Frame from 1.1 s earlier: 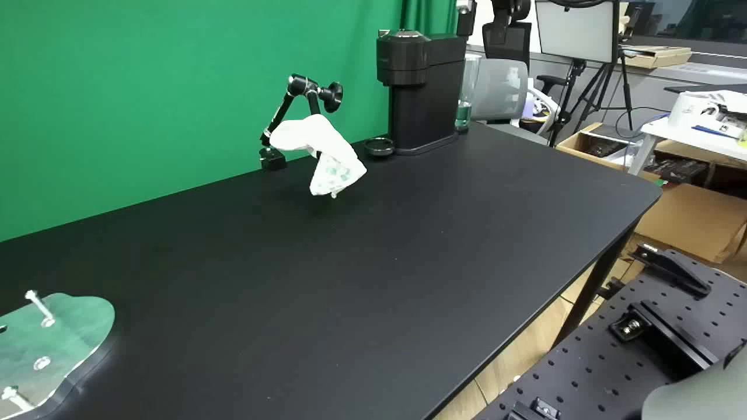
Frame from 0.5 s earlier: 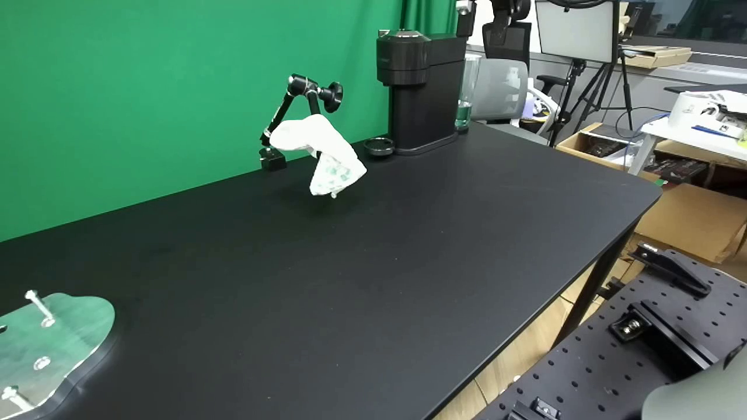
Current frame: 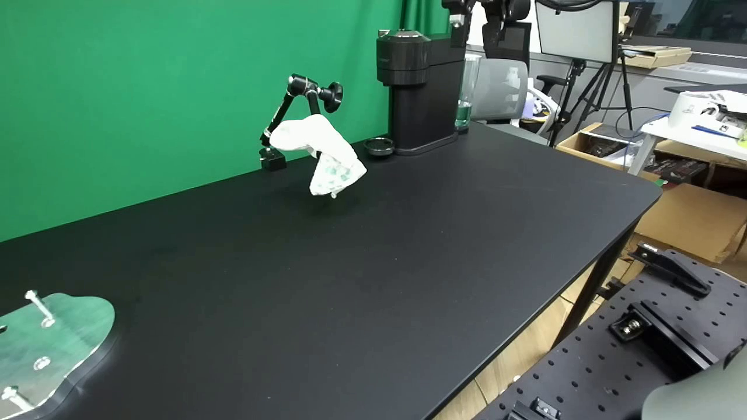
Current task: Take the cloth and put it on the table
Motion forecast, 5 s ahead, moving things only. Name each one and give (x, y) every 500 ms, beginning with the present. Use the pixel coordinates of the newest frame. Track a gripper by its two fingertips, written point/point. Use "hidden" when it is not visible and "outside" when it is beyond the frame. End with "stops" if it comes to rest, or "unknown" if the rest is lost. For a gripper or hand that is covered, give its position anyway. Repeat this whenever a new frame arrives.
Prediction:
gripper: (488, 48)/(459, 47) (438, 79)/(414, 101) (393, 104)/(365, 129) (378, 123)/(346, 145) (369, 147)/(348, 166) (360, 163)/(355, 170) (355, 165)/(355, 165) (339, 141)/(336, 146) (334, 104)/(320, 124) (350, 90)/(329, 118) (359, 115)/(339, 142)

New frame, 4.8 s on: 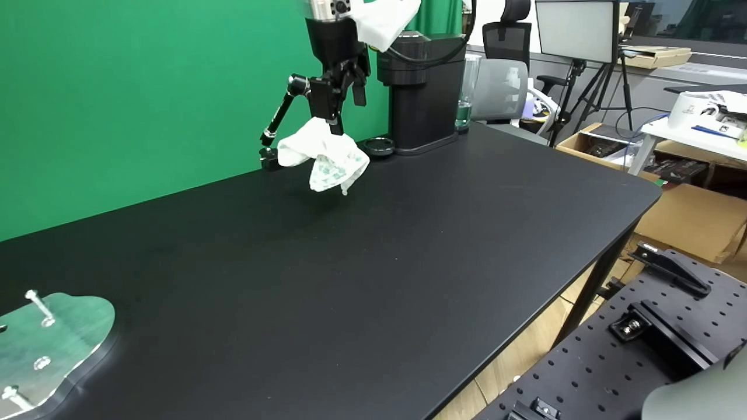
white cloth: (327, 150) (327, 151) (324, 152) (326, 152) (345, 148) (383, 132) (397, 137) (415, 145) (442, 162) (470, 180) (472, 191)
gripper: (358, 105)/(338, 132) (359, 129)/(342, 153) (359, 147)/(353, 157) (355, 153)/(355, 154) (374, 146)/(374, 147) (424, 89)/(424, 90) (450, 91)/(450, 92) (470, 120)/(469, 120) (499, 127)/(498, 127) (512, 133)/(511, 134) (486, 143)/(485, 144)

